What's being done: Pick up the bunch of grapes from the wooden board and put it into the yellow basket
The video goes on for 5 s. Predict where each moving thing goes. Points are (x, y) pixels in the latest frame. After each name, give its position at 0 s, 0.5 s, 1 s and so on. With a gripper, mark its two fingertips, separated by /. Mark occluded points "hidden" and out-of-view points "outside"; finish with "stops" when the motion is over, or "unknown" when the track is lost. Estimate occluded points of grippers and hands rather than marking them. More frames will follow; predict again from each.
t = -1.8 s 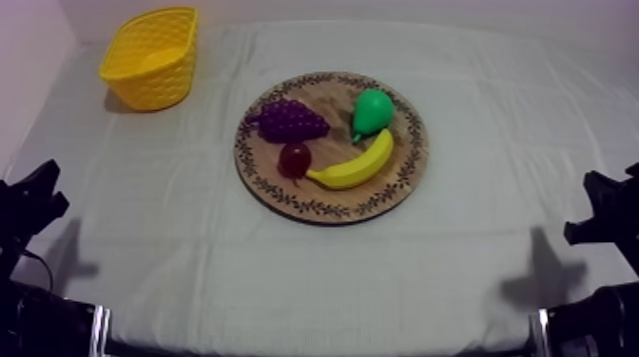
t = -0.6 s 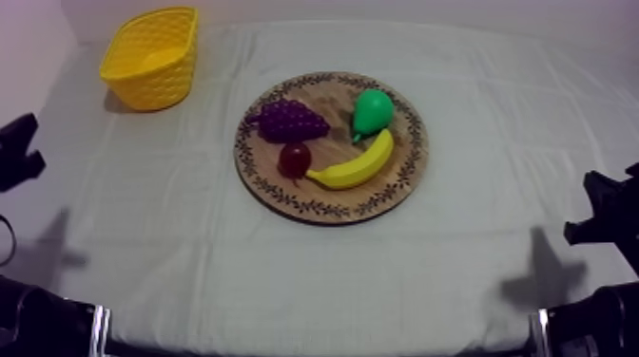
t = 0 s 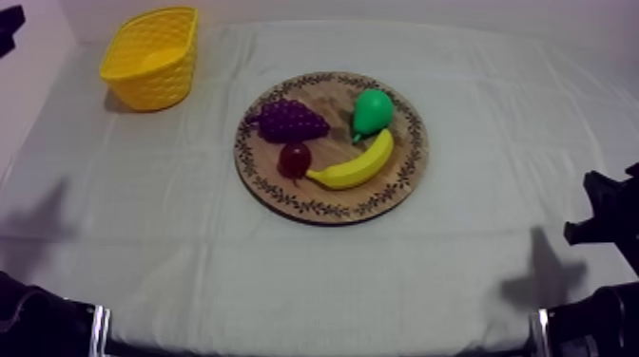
robot's left gripper: (23, 17)/(23, 17) outside outside outside (294, 17)/(294, 17) (289, 25)/(289, 25) (277, 47)/(277, 47) (272, 40)/(276, 66) (262, 33)/(273, 88) (270, 57)/(281, 110) (279, 87)/(291, 133)

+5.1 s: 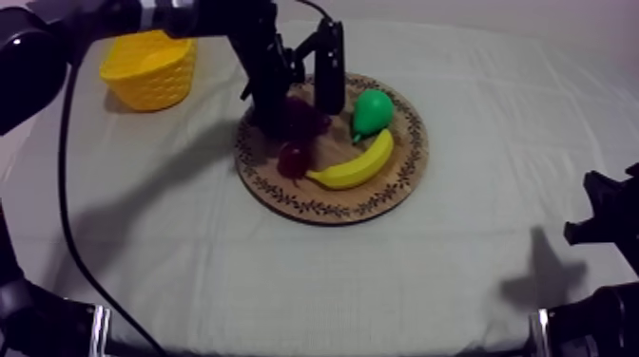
purple grape bunch: (292, 119) (293, 119) (294, 119) (293, 105) (263, 80) (170, 55) (119, 47) (144, 25) (158, 22) (161, 36) (163, 57)
robot's left gripper: (280, 92)/(292, 137) (285, 104)/(296, 147) (286, 106)/(296, 140) (281, 95)/(296, 129) (237, 76)/(269, 107) (138, 66)/(177, 76) (100, 56)/(138, 55) (134, 32)/(169, 32) (153, 31)/(185, 30) (154, 45)/(185, 44) (141, 46)/(177, 42)

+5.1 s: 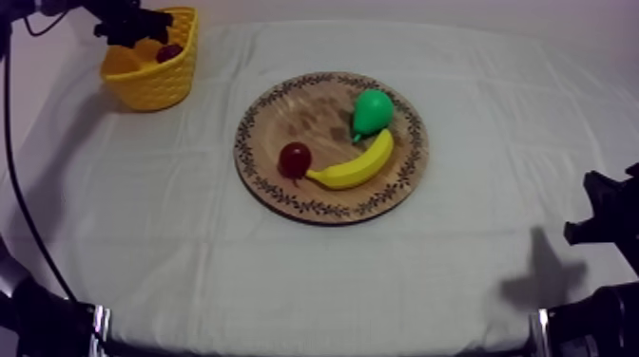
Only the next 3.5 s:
robot's left gripper: (137, 45)/(173, 41) (109, 44)/(135, 39) (97, 105)/(99, 105) (83, 166)/(83, 166) (78, 192)/(79, 192) (63, 181)/(63, 181) (57, 174)/(57, 174) (58, 174)/(58, 174)

